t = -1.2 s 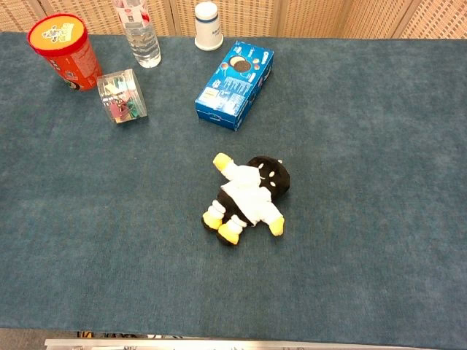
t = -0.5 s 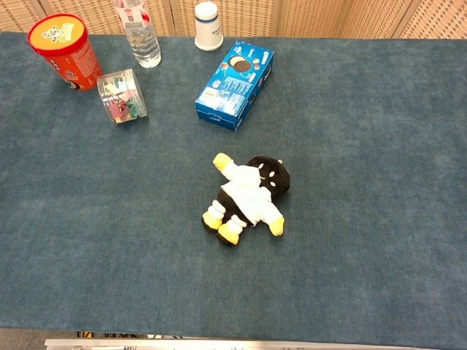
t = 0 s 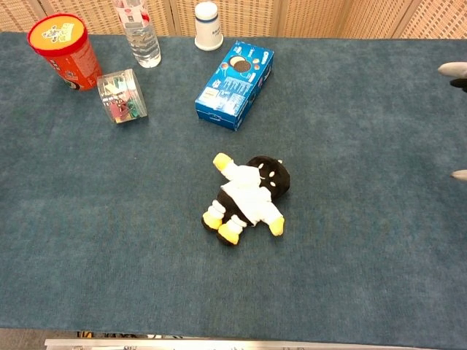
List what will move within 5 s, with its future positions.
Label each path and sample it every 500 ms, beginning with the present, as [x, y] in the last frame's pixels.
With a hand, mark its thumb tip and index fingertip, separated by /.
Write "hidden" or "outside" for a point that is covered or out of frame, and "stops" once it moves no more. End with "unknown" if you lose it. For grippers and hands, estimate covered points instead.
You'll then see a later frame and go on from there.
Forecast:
black plush doll in white shirt: [247, 197] [247, 197] [247, 197] [247, 197] [246, 198] [245, 198] [244, 201] [243, 204] [242, 205] [240, 206] [235, 208]
five-fingered robot hand: [452, 175]/[439, 69] [365, 180]/[344, 93] [311, 175]/[292, 114] [281, 163]/[267, 126] [277, 171]/[259, 133] [270, 180]/[253, 139] [262, 189]/[246, 147] [263, 199]/[245, 153] [253, 206]/[236, 158] [255, 207]/[236, 157] [250, 187]/[232, 133]

